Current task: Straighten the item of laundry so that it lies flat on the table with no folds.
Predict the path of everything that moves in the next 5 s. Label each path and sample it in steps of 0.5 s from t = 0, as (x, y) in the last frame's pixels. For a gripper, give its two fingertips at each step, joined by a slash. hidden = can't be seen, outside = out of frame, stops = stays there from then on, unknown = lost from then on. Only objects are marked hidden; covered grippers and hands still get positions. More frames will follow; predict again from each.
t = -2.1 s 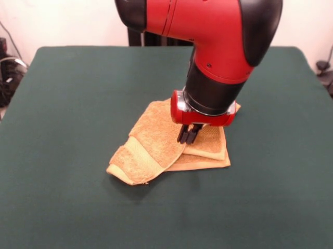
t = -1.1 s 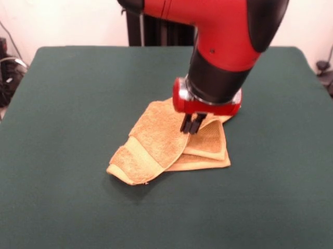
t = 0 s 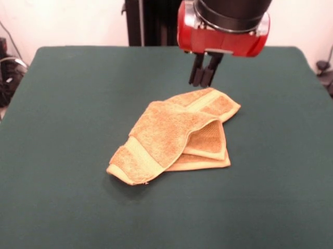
gripper: (202, 84)/(202, 84) (200, 108)/(200, 108) (200, 121)/(200, 121) (199, 124)/(199, 124) (199, 124)/(199, 124) (198, 124)/(198, 124) (198, 124)/(198, 124) (197, 124)/(197, 124) (194, 124)/(194, 124) (192, 131)/(192, 131) (192, 132)/(192, 132)

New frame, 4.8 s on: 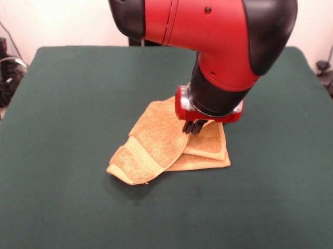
gripper: (192, 132)/(192, 132) (191, 131)/(191, 131) (186, 132)/(186, 132) (186, 130)/(186, 130) (186, 127)/(186, 127) (186, 127)/(186, 127) (185, 127)/(185, 127) (184, 127)/(184, 127) (184, 129)/(184, 129) (181, 142)/(181, 142) (198, 142)/(198, 142)

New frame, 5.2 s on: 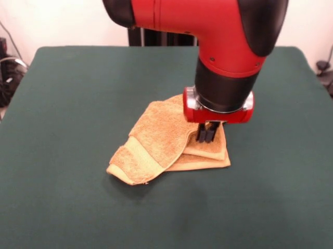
gripper: (204, 141)/(204, 141) (215, 143)/(215, 143) (214, 143)/(214, 143) (217, 143)/(209, 143) (221, 144)/(198, 143) (212, 139)/(189, 138) (203, 122)/(180, 120) (202, 136)/(180, 135) (202, 146)/(180, 145) (198, 147)/(177, 146) (183, 147)/(163, 146)

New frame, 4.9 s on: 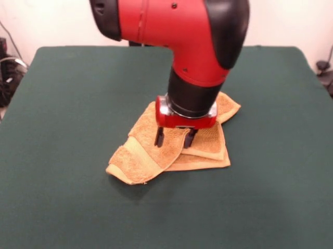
gripper: (184, 147)/(164, 146) (182, 157)/(161, 156) (191, 167)/(170, 167) (193, 168)/(172, 167) (194, 167)/(173, 167) (196, 163)/(174, 163) (199, 155)/(178, 155) (191, 152)/(191, 152) (188, 152)/(188, 152) (181, 141)/(181, 141) (178, 116)/(178, 116)

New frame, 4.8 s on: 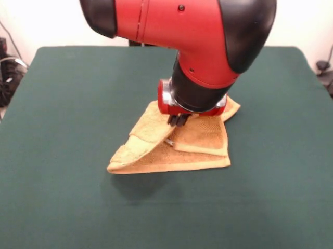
gripper: (178, 127)/(178, 127) (177, 105)/(177, 105) (143, 104)/(143, 104) (139, 108)/(139, 108) (191, 142)/(191, 142) (231, 148)/(231, 148) (221, 142)/(221, 142) (194, 133)/(194, 133) (195, 129)/(195, 129) (193, 130)/(193, 130) (184, 128)/(184, 128)

